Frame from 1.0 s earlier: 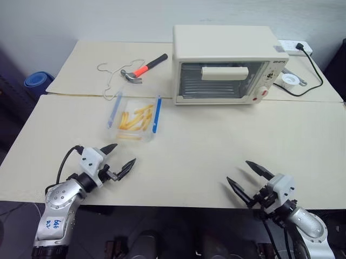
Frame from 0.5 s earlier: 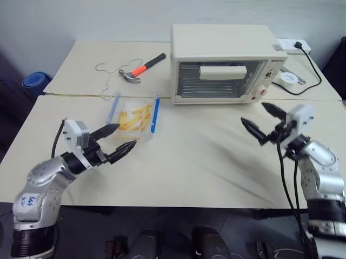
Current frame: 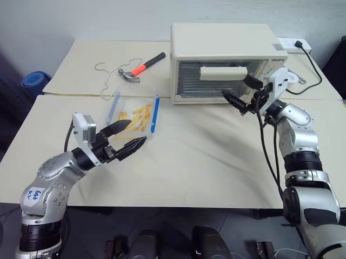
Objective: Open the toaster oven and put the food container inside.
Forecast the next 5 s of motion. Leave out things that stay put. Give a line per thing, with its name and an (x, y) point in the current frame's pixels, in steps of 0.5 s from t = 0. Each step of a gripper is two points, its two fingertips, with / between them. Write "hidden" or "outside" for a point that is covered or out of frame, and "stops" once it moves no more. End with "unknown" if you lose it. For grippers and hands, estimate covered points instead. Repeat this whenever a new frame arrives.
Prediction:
toaster oven glass door: (220, 80) (216, 91) (216, 101) (219, 119) (215, 120) (217, 120) (215, 120) (216, 120) (217, 120) stops
clear food container with fries: (133, 117) (129, 118) (128, 118) (137, 116) (133, 116) (136, 116) (134, 116) (138, 116) (143, 120) (155, 114) (200, 103)
left gripper: (131, 121)/(146, 137) (138, 110)/(150, 122) (178, 78)/(180, 80) (191, 122)/(192, 124) (135, 135)/(146, 145) (89, 153)/(109, 157) (105, 140)/(121, 137) (117, 130)/(124, 130) (121, 122)/(123, 124) (123, 112)/(125, 114) (165, 98)/(167, 100)
right gripper: (242, 77)/(222, 92) (238, 96)/(219, 112) (238, 107)/(218, 126) (271, 152)/(251, 168) (263, 142)/(246, 165) (244, 129)/(229, 156) (234, 126)/(221, 153) (236, 134)/(223, 159) (238, 139)/(224, 165) (241, 139)/(227, 164) (252, 144)/(234, 166)

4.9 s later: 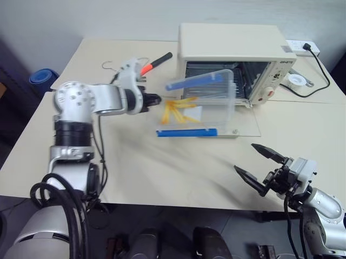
toaster oven glass door: (219, 120) (219, 120) (215, 119) (214, 118) (214, 118) (210, 117) (205, 115) (206, 115) (208, 116) (211, 108) (213, 86)
clear food container with fries: (196, 104) (216, 100) (216, 104) (216, 105) (217, 105) (210, 90) (205, 76) (205, 76) (208, 77) stops
left gripper: (160, 98)/(162, 100) (185, 95)/(187, 97) (194, 70)/(197, 71) (141, 87)/(151, 95) (192, 133)/(193, 134) (207, 102)/(208, 103) (201, 89)/(202, 91) (187, 88)/(188, 90) (139, 118)/(147, 136) (123, 119)/(136, 139) (115, 134)/(129, 153)
right gripper: (251, 144)/(234, 166) (256, 146)/(235, 167) (257, 142)/(235, 162) (249, 144)/(235, 159) (240, 136)/(239, 138) (237, 104)/(237, 106) (236, 90)/(235, 92) (241, 107)/(240, 109) (254, 131)/(253, 133) (240, 116)/(239, 117) (236, 126)/(232, 138)

